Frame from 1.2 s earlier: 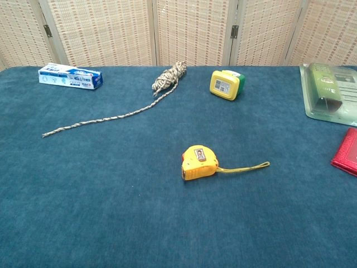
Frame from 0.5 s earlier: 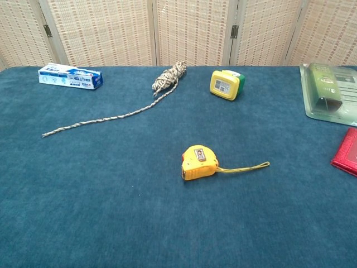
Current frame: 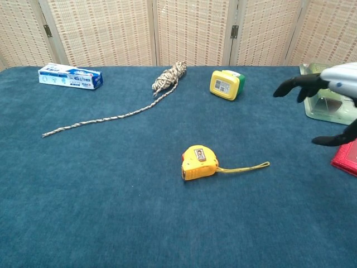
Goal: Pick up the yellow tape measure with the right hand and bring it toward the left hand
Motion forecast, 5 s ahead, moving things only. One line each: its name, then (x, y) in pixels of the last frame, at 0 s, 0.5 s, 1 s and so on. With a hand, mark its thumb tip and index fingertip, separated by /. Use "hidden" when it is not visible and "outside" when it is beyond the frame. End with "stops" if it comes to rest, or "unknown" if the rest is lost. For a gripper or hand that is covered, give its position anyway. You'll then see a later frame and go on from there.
yellow tape measure: (200, 163) (200, 163) (199, 162) (194, 155) (175, 129) (147, 105) (121, 102) (115, 105) (113, 102) (117, 102) (119, 104)
left robot hand: outside outside outside outside outside (25, 97)/(40, 52) (74, 98)/(81, 67) (90, 100)/(94, 71) (95, 104)/(99, 75) (97, 101)/(98, 74) (98, 99)/(98, 71)
right robot hand: (313, 141)/(274, 95) (252, 161)/(217, 123) (220, 171)/(189, 141) (205, 166)/(180, 141) (186, 141)/(165, 116) (156, 117)/(142, 92) (132, 114)/(120, 89) (124, 117)/(116, 92) (120, 114)/(113, 89) (125, 113)/(118, 89) (127, 116)/(119, 90)

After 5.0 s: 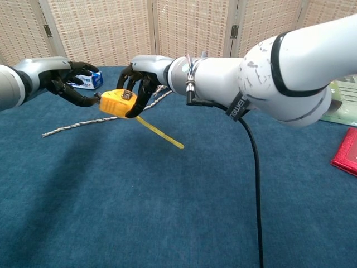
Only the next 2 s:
yellow tape measure: (119, 104) (120, 102) (125, 102) (133, 100) (148, 97)
left robot hand: (98, 99)/(98, 71) (93, 95)/(97, 89) (84, 90)/(87, 85) (74, 84)/(77, 80) (62, 78)/(64, 73)
right robot hand: (127, 116)/(119, 90) (129, 114)/(120, 89) (134, 114)/(125, 89) (143, 112)/(133, 87) (160, 109)/(147, 84)

